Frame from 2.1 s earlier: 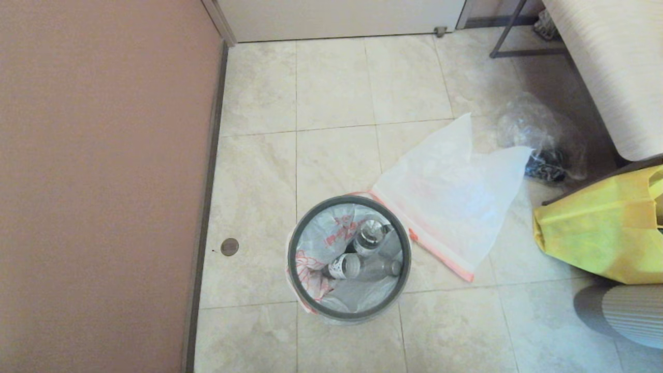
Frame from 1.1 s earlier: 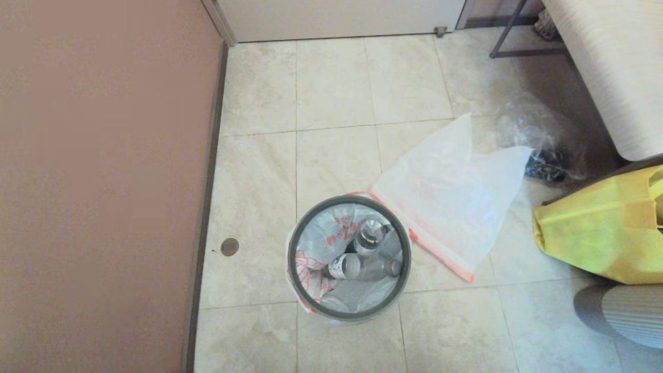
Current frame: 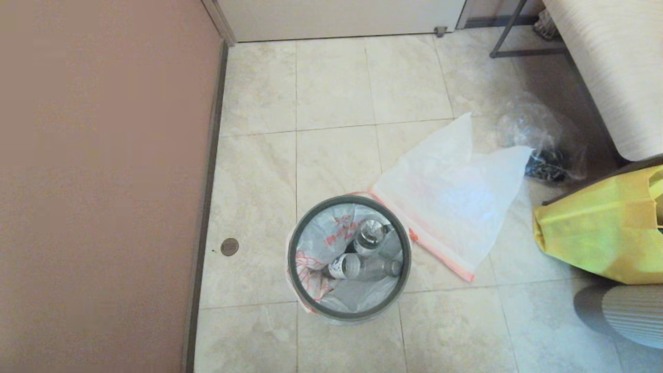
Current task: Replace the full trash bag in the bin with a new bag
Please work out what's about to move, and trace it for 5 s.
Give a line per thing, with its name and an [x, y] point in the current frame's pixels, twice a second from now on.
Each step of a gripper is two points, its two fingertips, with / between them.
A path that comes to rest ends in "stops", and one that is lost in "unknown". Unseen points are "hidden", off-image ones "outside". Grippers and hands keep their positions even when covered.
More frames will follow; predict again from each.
gray retaining ring: [350, 257] [350, 257] [350, 257] [350, 257] [350, 257] [352, 255] [346, 263] [369, 285] [413, 302] [453, 311] [493, 321]
robot's right gripper: outside [594, 211]/[595, 211] [487, 225]/[488, 225] [423, 226]/[434, 223] [400, 232]/[428, 224] [412, 232]/[413, 232] [406, 236]/[407, 235] [423, 245]/[424, 244] [545, 304]/[547, 304] [625, 343]/[627, 343] [586, 329]/[587, 329]

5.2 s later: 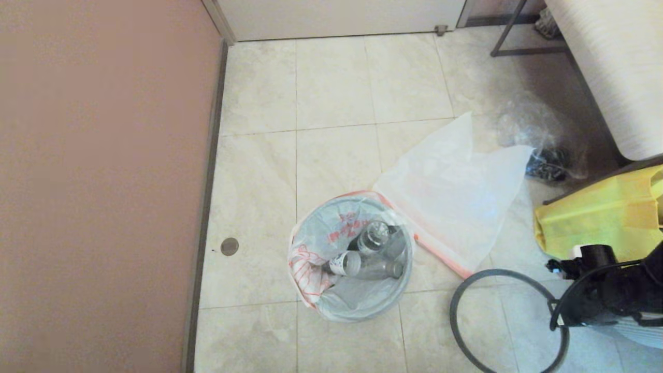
robot's right gripper: [566, 318]/[568, 318] [554, 316]/[555, 316] [559, 339]/[586, 336] [583, 368]/[618, 365] [619, 358]/[621, 358] outside outside outside outside outside outside

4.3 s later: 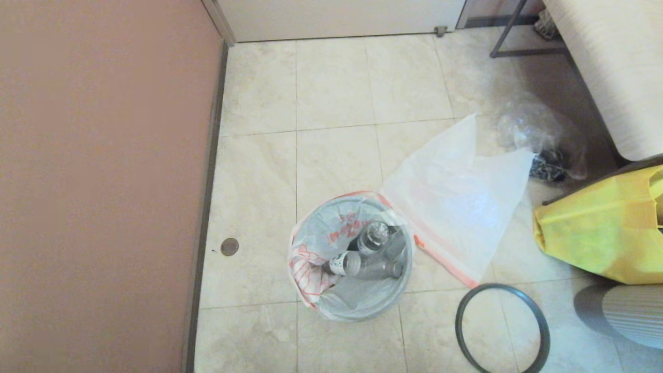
robot's left gripper: outside outside outside [48, 366]/[49, 366] [165, 317]/[165, 317] [247, 281]/[248, 281] [271, 265]/[288, 266] [268, 263]/[297, 265] [267, 254]/[300, 255] [282, 249]/[303, 251] [293, 251]/[293, 252]

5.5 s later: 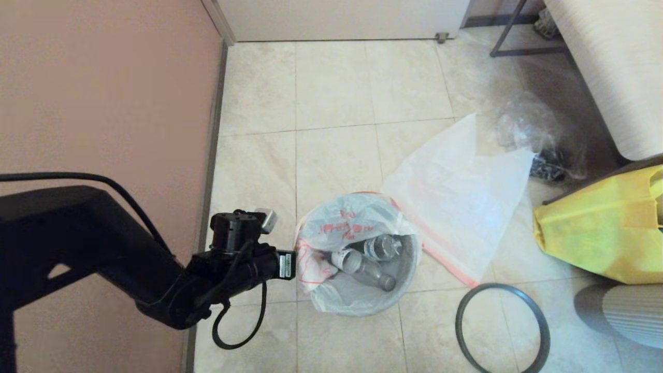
white trash bag full of bottles: [358, 254] [357, 254] [358, 254] [358, 254] [360, 253] [357, 254] [345, 258] [347, 259] [338, 258] [334, 258] [328, 258]
round black trash bin: [358, 254] [358, 254] [358, 254] [358, 254] [360, 254] [358, 255] [346, 259] [348, 259] [339, 258] [335, 258] [330, 258]
robot's left gripper: [292, 254]/[293, 254] [285, 262]/[285, 262] [275, 257]/[292, 257] [278, 264]/[305, 265] [279, 251]/[309, 254] [268, 247]/[301, 251] [254, 243]/[290, 251] [251, 239]/[289, 250] [236, 236]/[273, 250] [236, 235]/[267, 246] [250, 242]/[251, 242]

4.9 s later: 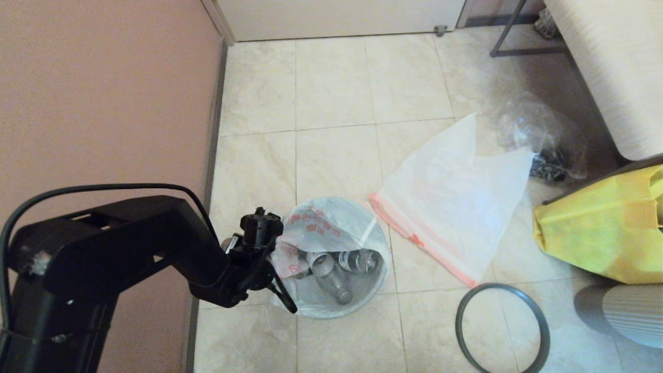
white trash bag full of bottles: [329, 258] [326, 257] [325, 255] [326, 255] [325, 260] [319, 269] [316, 274] [312, 277] [307, 277] stops
round black trash bin: [330, 258] [328, 257] [327, 256] [328, 256] [328, 260] [322, 268] [319, 271] [315, 274] stops
robot's left gripper: [244, 240]/[258, 245] [249, 242]/[250, 242] [243, 237]/[244, 237] [241, 239]/[241, 240] [249, 258]/[250, 259] [246, 279]/[246, 280] [247, 294]/[247, 294] [250, 293]/[251, 293] [248, 287]/[248, 287] [246, 292]/[247, 292] [246, 299]/[247, 299]

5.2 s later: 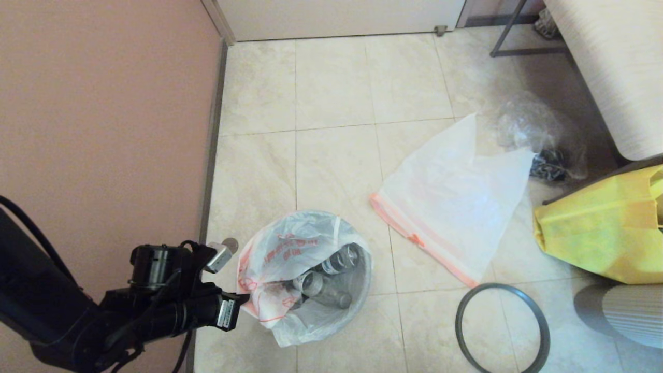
white trash bag full of bottles: [307, 278] [307, 278] [308, 279] [309, 279] [310, 278] [310, 277] [311, 276] [313, 276] [313, 273] [315, 269] [318, 267]
robot's left gripper: [246, 298]/[247, 298] [246, 302]/[247, 302] [251, 304]/[251, 304] [260, 307]/[260, 307] [269, 308]/[269, 309] [278, 305]/[279, 305] [279, 303]/[279, 304] [278, 289]/[278, 289] [275, 268]/[275, 269] [277, 247]/[277, 247] [291, 215]/[291, 216]

